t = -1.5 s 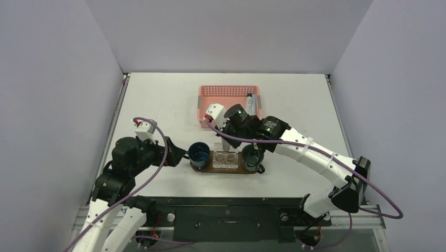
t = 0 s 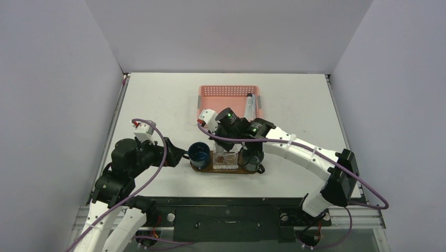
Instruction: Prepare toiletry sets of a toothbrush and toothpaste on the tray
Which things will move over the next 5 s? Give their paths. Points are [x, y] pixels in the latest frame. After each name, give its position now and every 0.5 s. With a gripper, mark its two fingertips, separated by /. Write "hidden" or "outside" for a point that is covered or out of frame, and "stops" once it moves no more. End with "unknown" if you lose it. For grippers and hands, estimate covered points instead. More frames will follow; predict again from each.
robot's right gripper: [215, 146]/[215, 146] [214, 148]/[214, 148] [214, 149]/[215, 147] [216, 137]/[221, 132] [232, 108]/[238, 105] [235, 102]/[242, 100] [236, 104]/[244, 103] [238, 106]/[246, 106] [240, 110]/[248, 109] [240, 111]/[246, 111] [239, 110]/[243, 110]

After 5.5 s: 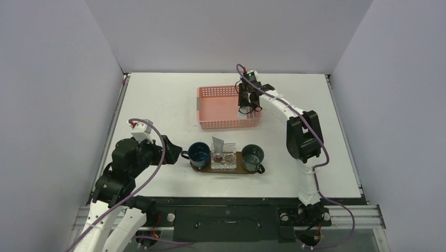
white toothpaste tube with blue cap: [244, 106] [244, 102] [240, 106] [237, 129] [226, 147] [218, 156] [216, 156] [213, 156] [212, 156] [212, 154] [213, 152]
robot's left gripper: [163, 147]/[181, 148] [164, 147]/[182, 148] [169, 148]/[186, 149] [179, 139]/[193, 141] [192, 144]/[200, 146] [195, 152]/[200, 153] [195, 155]/[199, 157] [197, 158]/[199, 158] [197, 158]/[198, 158] [198, 157]/[199, 157] [198, 154]/[199, 154]
robot's right gripper: [238, 105]/[241, 105] [238, 102]/[241, 102] [234, 110]/[236, 109] [232, 135]/[233, 132] [224, 159]/[224, 156] [213, 162]/[213, 159] [208, 162]/[208, 159] [207, 163]/[207, 161] [207, 163]/[207, 160] [214, 161]/[216, 149] [227, 142]/[235, 129]

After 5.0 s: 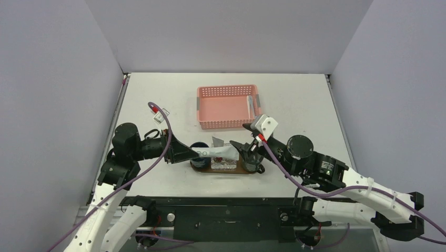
white toothpaste tube with blue cap: [213, 152] [214, 148] [215, 144] [216, 143] [215, 145] [214, 148] [214, 149] [214, 149] [218, 145] [234, 142] [251, 139]
robot's left gripper: [198, 154]/[199, 154] [198, 150]/[199, 151] [199, 146]/[199, 147] [198, 144]/[198, 145] [198, 146]/[198, 148] [197, 149]/[197, 151] [197, 150]/[197, 152] [197, 148]/[198, 152] [195, 145]/[199, 152] [187, 145]/[197, 152] [177, 146]/[192, 150]
robot's right gripper: [227, 143]/[235, 129] [240, 133]/[247, 123] [244, 143]/[244, 134] [235, 156]/[232, 148] [231, 156]/[230, 149] [229, 156]/[228, 152] [229, 155]/[228, 153] [228, 155]/[228, 155] [232, 148]/[232, 148] [245, 140]/[245, 140] [250, 138]/[250, 138]

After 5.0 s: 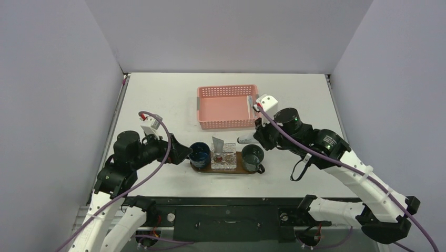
white toothpaste tube with blue cap: [252, 139] [244, 136] [236, 139] [232, 142] [230, 143] [229, 144] stops
robot's right gripper: [249, 138]/[249, 138] [239, 136]/[239, 136] [232, 137]/[232, 137] [228, 140]/[228, 140] [226, 141]/[226, 141] [224, 141]/[224, 141] [223, 143]/[223, 143] [224, 144]/[224, 144] [225, 145]/[225, 145] [223, 146]/[225, 144] [223, 144]/[226, 141]

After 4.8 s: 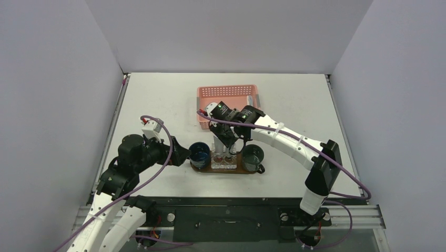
robot's right gripper: [223, 145]/[225, 143] [224, 135]/[228, 132] [232, 128]/[238, 124] [244, 132]/[250, 129] [241, 124]/[248, 121] [231, 108]/[240, 105] [224, 103]/[232, 101] [221, 108]/[229, 106] [224, 113]/[231, 111] [238, 111]/[246, 110] [239, 111]/[248, 110]

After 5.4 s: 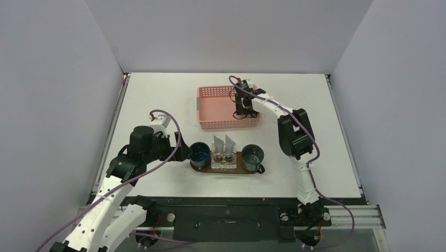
white toothbrush: [249, 107] [248, 107] [245, 107] [244, 107] [242, 100] [240, 93] [236, 96] [231, 116] [225, 142] [220, 152] [218, 154]
robot's left gripper: [174, 149]/[191, 151] [175, 149]/[192, 151] [175, 149]/[192, 151] [174, 149]/[192, 151] [174, 149]/[192, 151] [175, 150]/[192, 151] [178, 150]/[194, 152] [188, 138]/[200, 140] [197, 139]/[204, 139] [201, 147]/[205, 145] [202, 150]/[204, 149]
robot's right gripper: [240, 115]/[248, 114] [238, 116]/[243, 115] [238, 115]/[238, 115] [237, 114]/[237, 114] [236, 103]/[236, 103] [236, 99]/[236, 99] [234, 103]/[234, 103] [229, 125]/[229, 125] [224, 153]/[224, 153] [222, 160]/[222, 160] [220, 162]/[220, 162]

